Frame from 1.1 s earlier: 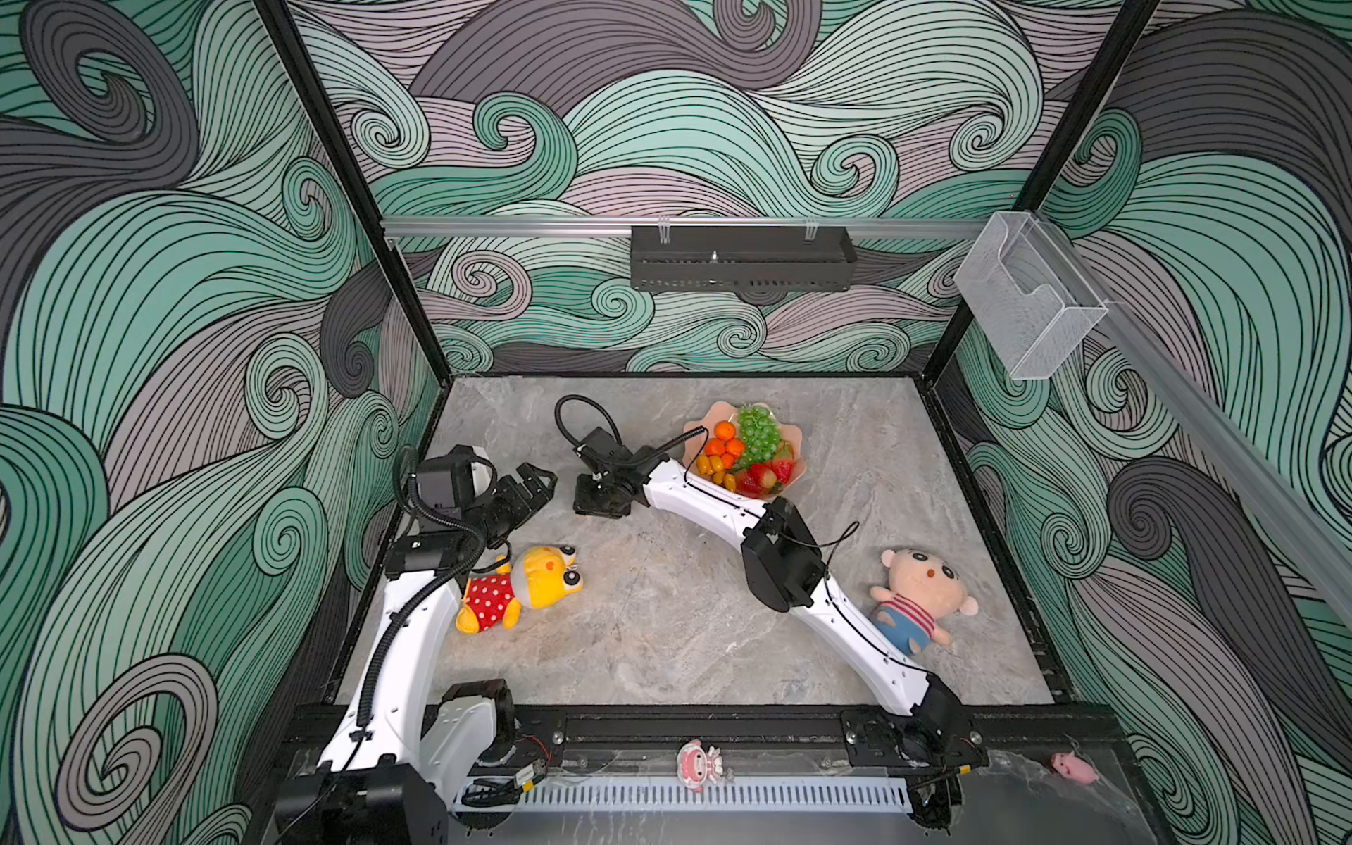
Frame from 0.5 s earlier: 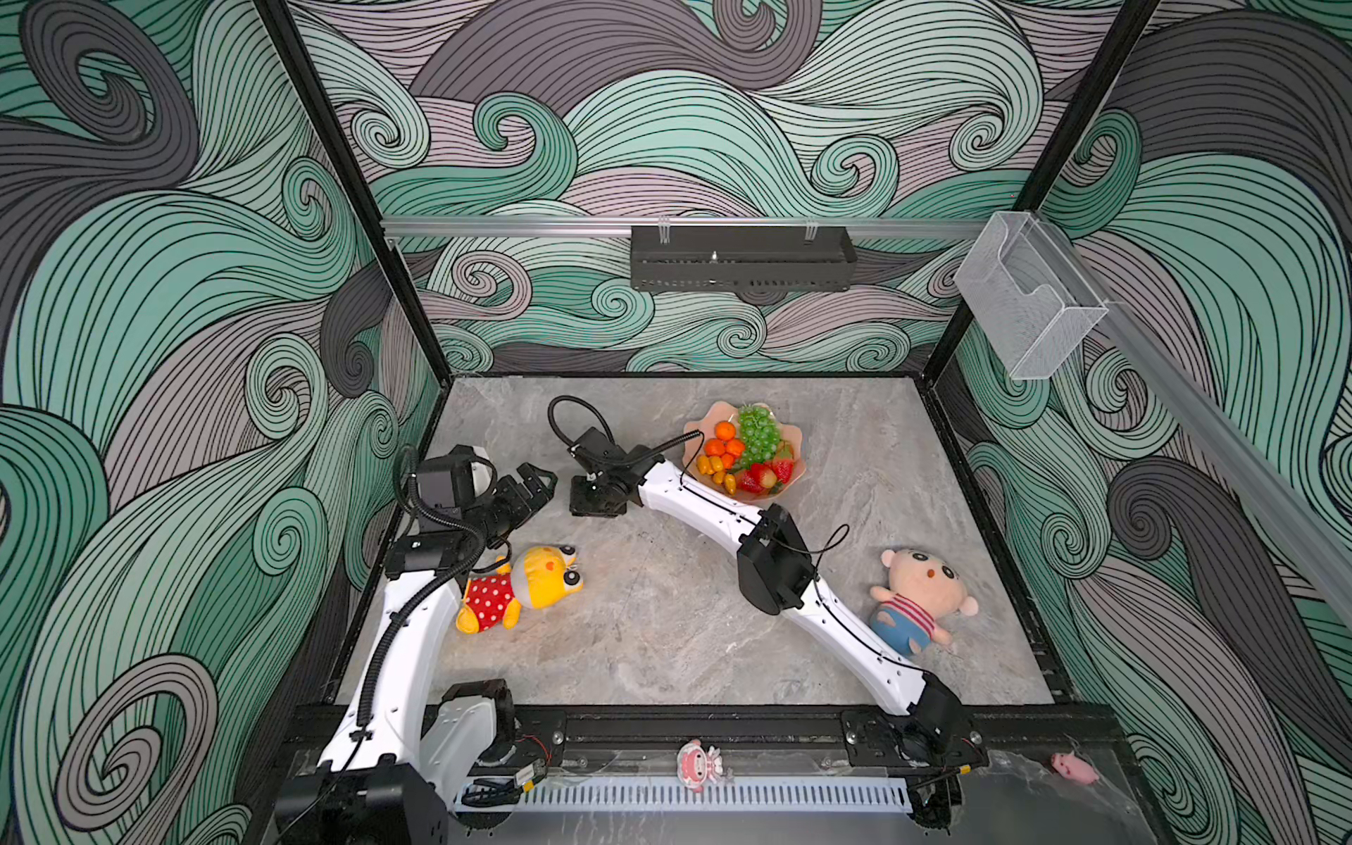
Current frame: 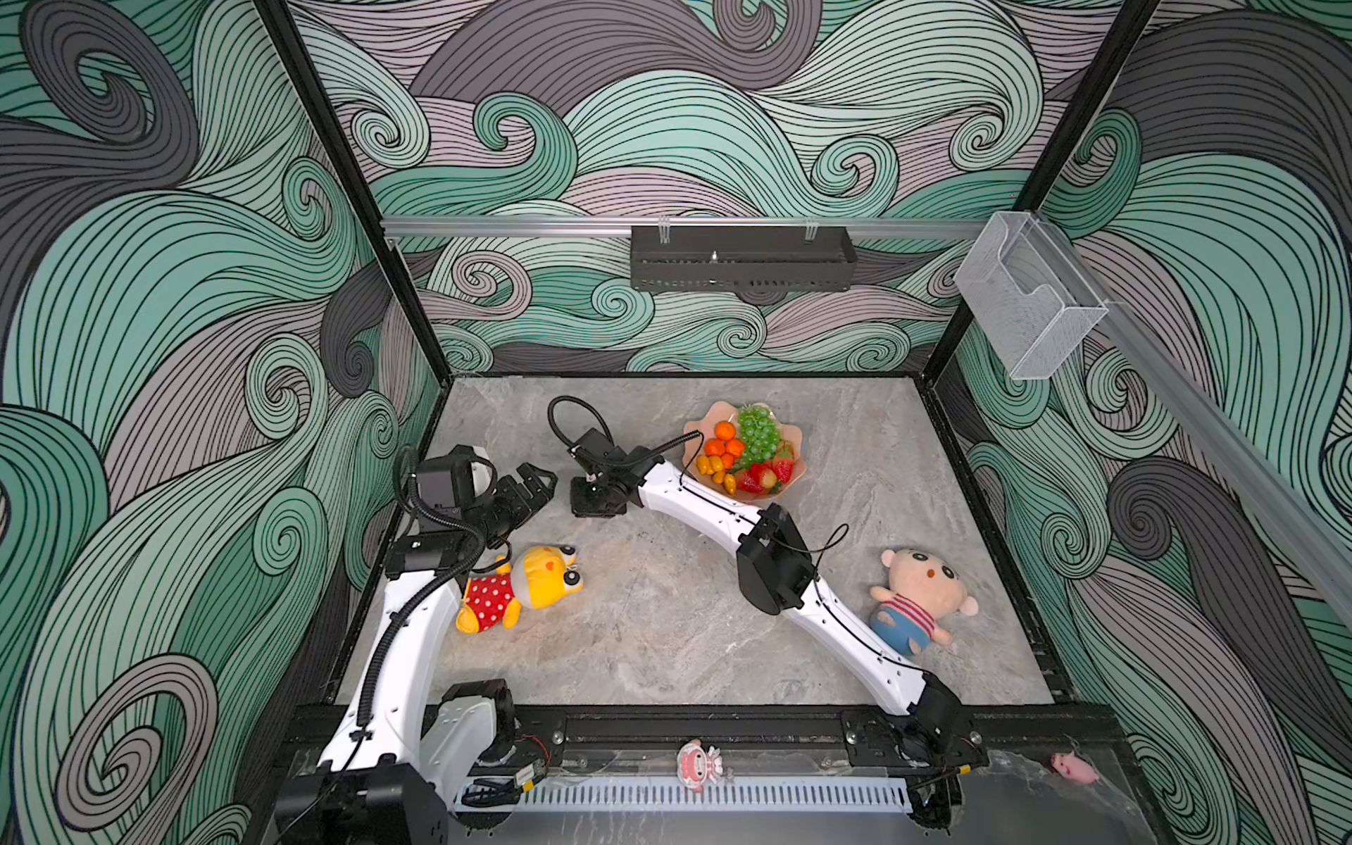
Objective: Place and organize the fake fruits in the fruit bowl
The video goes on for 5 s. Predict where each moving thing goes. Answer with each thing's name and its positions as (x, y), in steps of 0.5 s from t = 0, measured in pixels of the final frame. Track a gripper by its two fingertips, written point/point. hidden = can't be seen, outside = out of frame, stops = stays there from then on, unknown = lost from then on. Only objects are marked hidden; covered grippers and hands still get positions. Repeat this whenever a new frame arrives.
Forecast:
robot's left gripper: (519, 510)/(555, 477) (527, 510)/(561, 477) (566, 512)/(600, 482) (631, 493)/(669, 473) (652, 484)/(690, 467) (652, 480)/(690, 464) (650, 481)/(689, 467) (649, 481)/(690, 467) (647, 483)/(690, 474) (579, 474)/(629, 469) (495, 482)/(555, 473)
robot's right gripper: (575, 511)/(588, 511) (586, 517)/(596, 517) (628, 508)/(638, 508) (696, 480)/(706, 480) (710, 472)/(719, 471) (707, 473)/(717, 472) (703, 475)/(719, 472) (702, 459)/(722, 457) (715, 456)/(734, 457) (767, 459)/(811, 458) (826, 474)/(884, 478)

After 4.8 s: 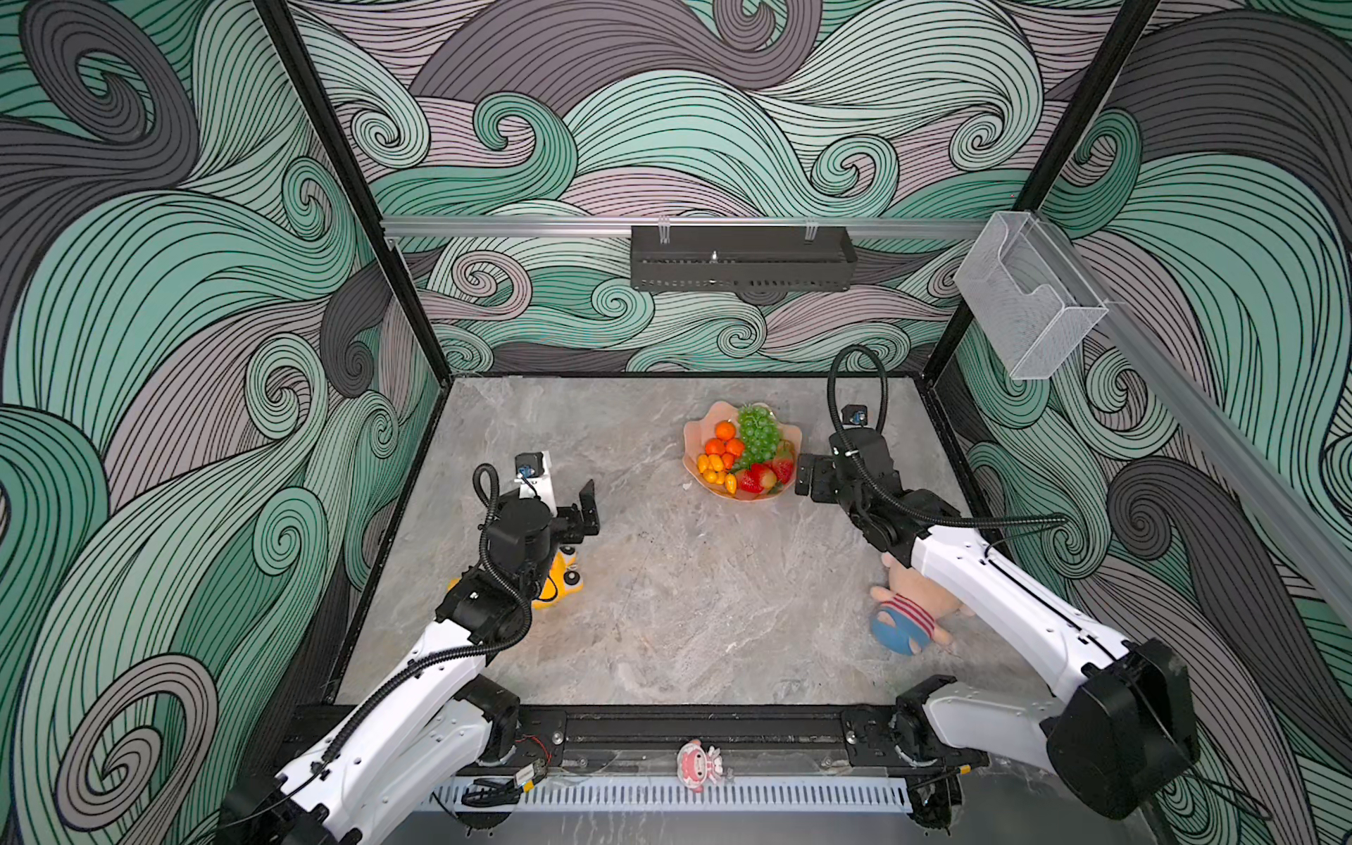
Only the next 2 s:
robot's left gripper: (532, 485)/(590, 482) (474, 500)/(531, 488) (478, 506)/(531, 494) (490, 496)/(540, 488) (490, 490)/(540, 482)
robot's right gripper: (803, 462)/(859, 465) (851, 477)/(908, 484) (851, 479)/(904, 486) (845, 483)/(895, 488) (838, 483)/(888, 485)

